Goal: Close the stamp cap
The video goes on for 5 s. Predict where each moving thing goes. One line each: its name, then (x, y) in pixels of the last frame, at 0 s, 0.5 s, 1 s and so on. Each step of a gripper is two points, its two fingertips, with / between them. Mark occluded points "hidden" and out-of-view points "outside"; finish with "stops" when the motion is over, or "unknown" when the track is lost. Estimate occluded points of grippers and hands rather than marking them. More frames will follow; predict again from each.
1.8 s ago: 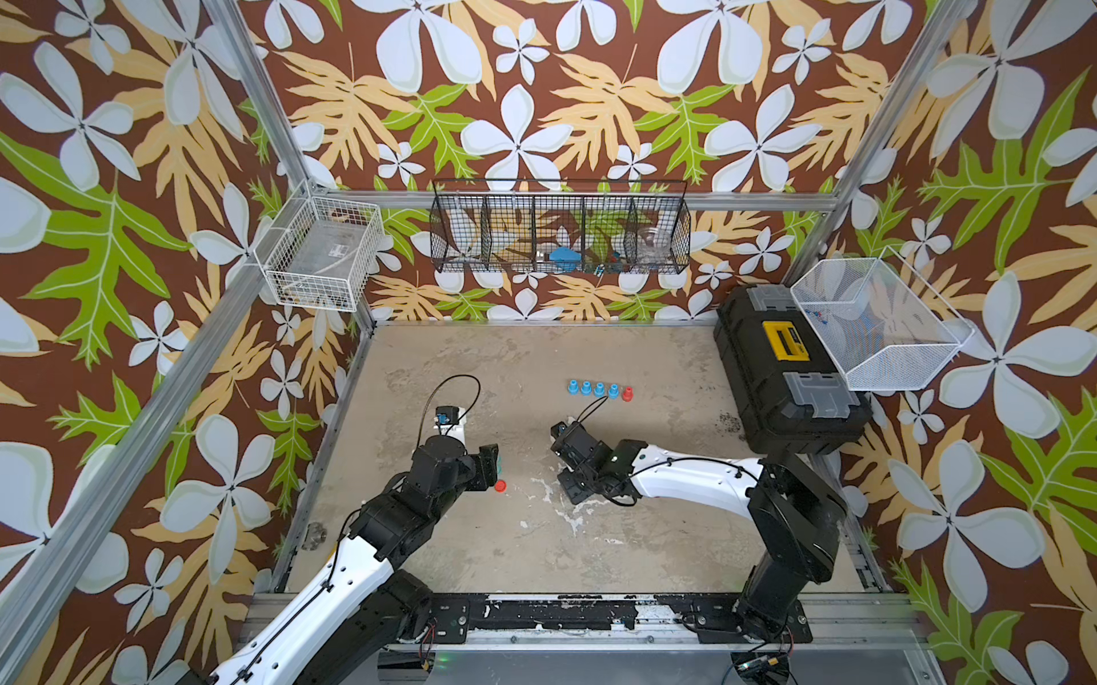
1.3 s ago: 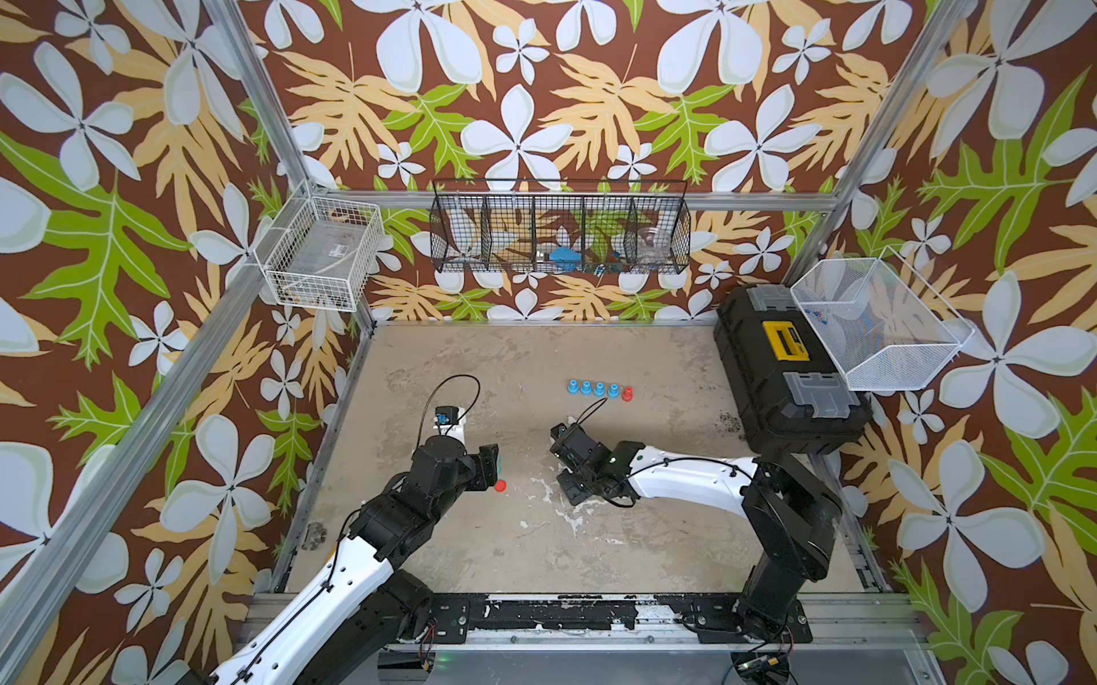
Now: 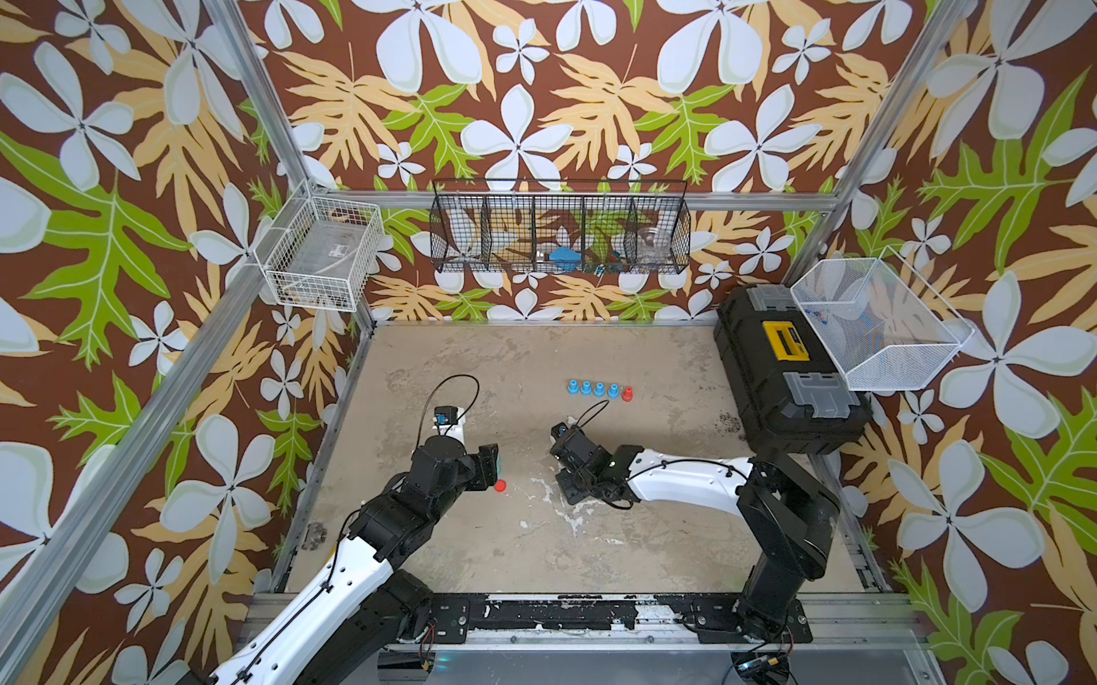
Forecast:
robot's right gripper: (567, 480)/(573, 476) (569, 478)/(575, 474) (571, 471)/(577, 467) (581, 450)/(587, 446) (597, 423)/(604, 420) (626, 403)/(633, 401) (638, 399)/(644, 398) stops

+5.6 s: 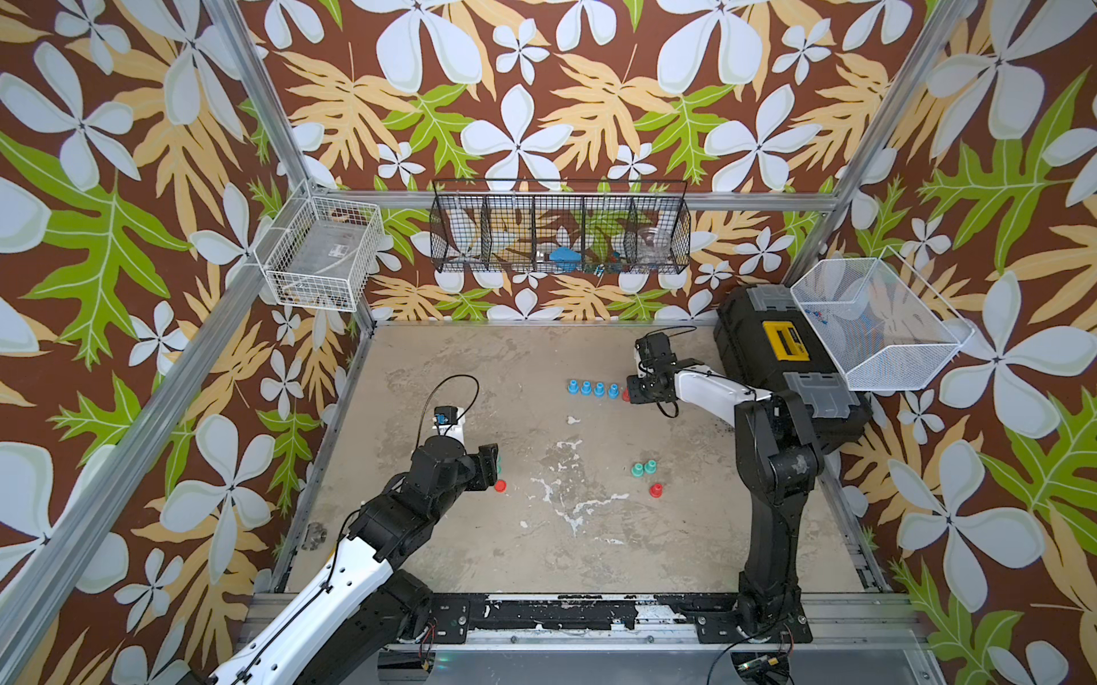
robot's left gripper: (464, 449)/(496, 447) (464, 449)/(496, 447) (464, 449)/(496, 447) (466, 450)/(497, 448) (484, 459)/(509, 456) (493, 457)/(514, 453) (494, 456)/(514, 452) (495, 458)/(514, 454) (498, 457)/(516, 454) (508, 459)/(521, 457) (538, 468)/(550, 468)
robot's right gripper: (635, 392)/(645, 391) (637, 387)/(648, 386) (637, 398)/(649, 396) (651, 429)/(665, 427) (657, 455)/(671, 451) stops

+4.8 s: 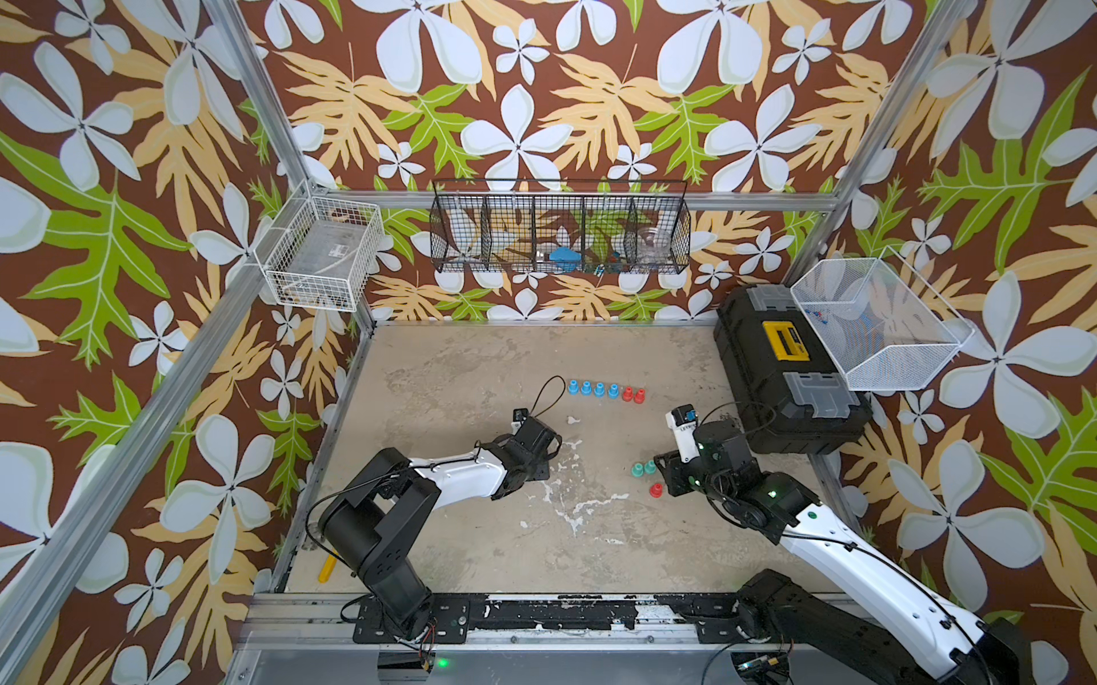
robot's left gripper: (527, 463)/(539, 462) (558, 475)/(570, 476) (570, 476)/(586, 478) (565, 463)/(584, 465) (492, 431)/(514, 429) (461, 446)/(485, 445) stops
robot's right gripper: (654, 460)/(666, 457) (654, 460)/(666, 457) (654, 460)/(666, 457) (654, 461)/(666, 458) (650, 463)/(662, 460) (649, 452)/(662, 448) (646, 460)/(658, 456) (636, 466)/(648, 462) (634, 467)/(646, 463) stops

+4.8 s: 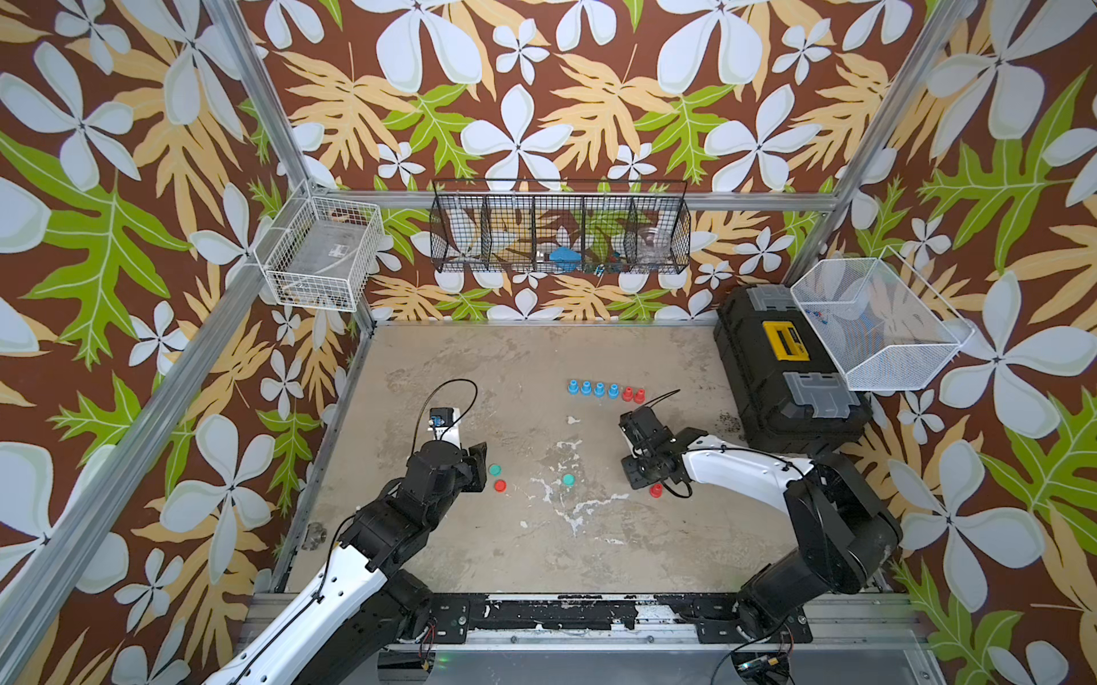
robot's right gripper: (633, 473)/(644, 468) (634, 472)/(643, 469) (632, 472)/(643, 468) (634, 471)/(641, 468) (631, 464)/(638, 461) (589, 459)/(595, 455) (567, 471)/(573, 467) (565, 475)/(571, 471) stops

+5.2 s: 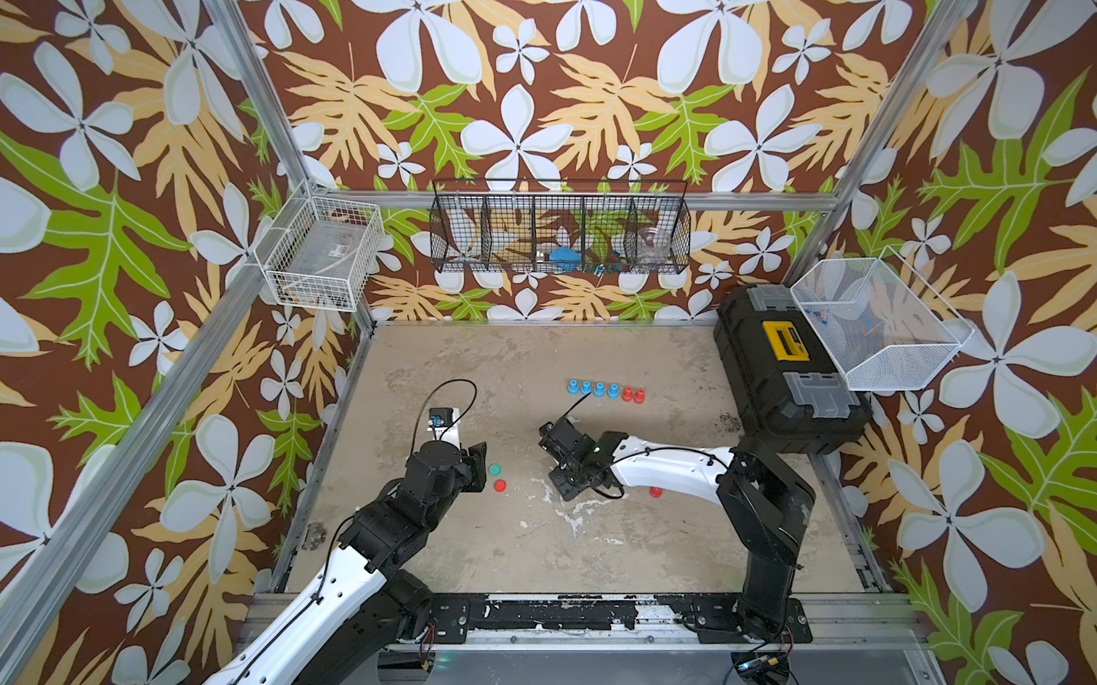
green stamp cap: hidden hidden hidden hidden hidden hidden hidden (562, 473) (574, 459) (598, 432) hidden
green stamp: hidden hidden hidden hidden hidden hidden hidden (566, 471) (576, 456) (600, 428) hidden
robot's right gripper: (564, 480)/(570, 476) (559, 477)/(565, 473) (555, 475)/(561, 470) (555, 473)/(560, 469) (570, 463)/(576, 459) (579, 458)/(585, 455) (588, 446)/(594, 443) (571, 464)/(575, 461) (565, 468)/(567, 464) (613, 409)/(619, 407) (644, 396)/(650, 394)

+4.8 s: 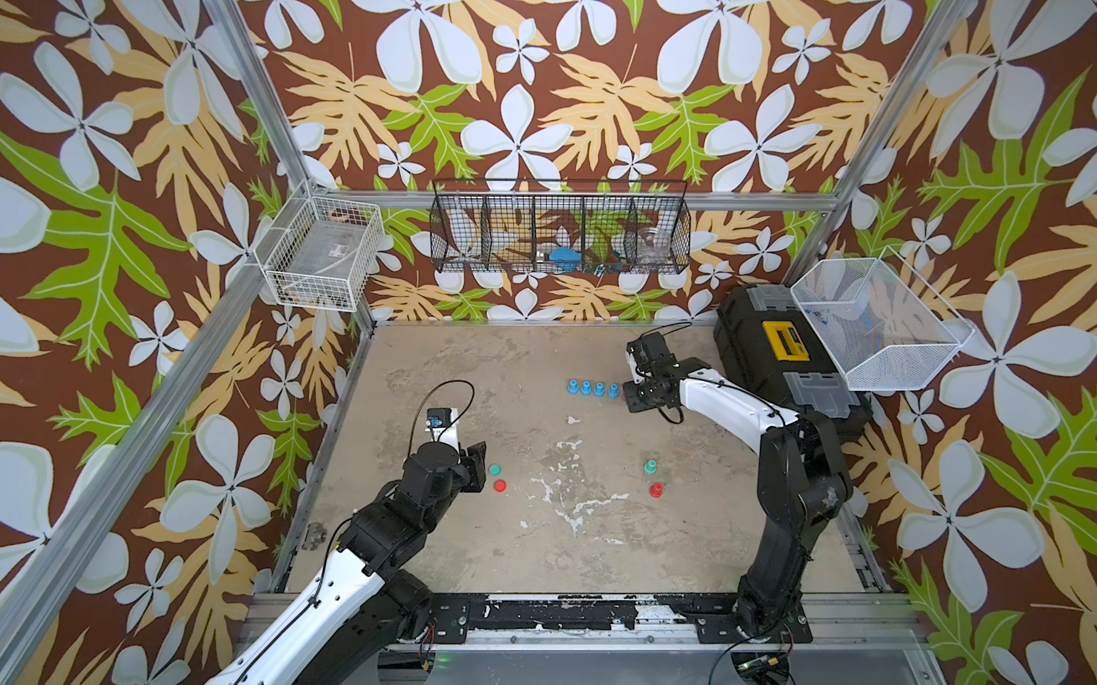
robot's left gripper: (461, 445)/(485, 445) (461, 445)/(485, 445) (461, 446)/(485, 445) (461, 446)/(485, 445) (461, 446)/(485, 445) (461, 446)/(485, 445) (460, 446)/(485, 445) (460, 446)/(485, 445) (469, 448)/(493, 448) (488, 458)/(510, 455) (498, 465)/(519, 460)
robot's right gripper: (634, 399)/(641, 397) (651, 393)/(657, 392) (652, 397)/(658, 396) (649, 395)/(655, 394) (649, 395)/(655, 395) (649, 396)/(659, 395) (650, 392)/(661, 391) (638, 417)/(650, 414) (644, 452)/(657, 449) (648, 461)/(661, 457) (651, 460)/(664, 456)

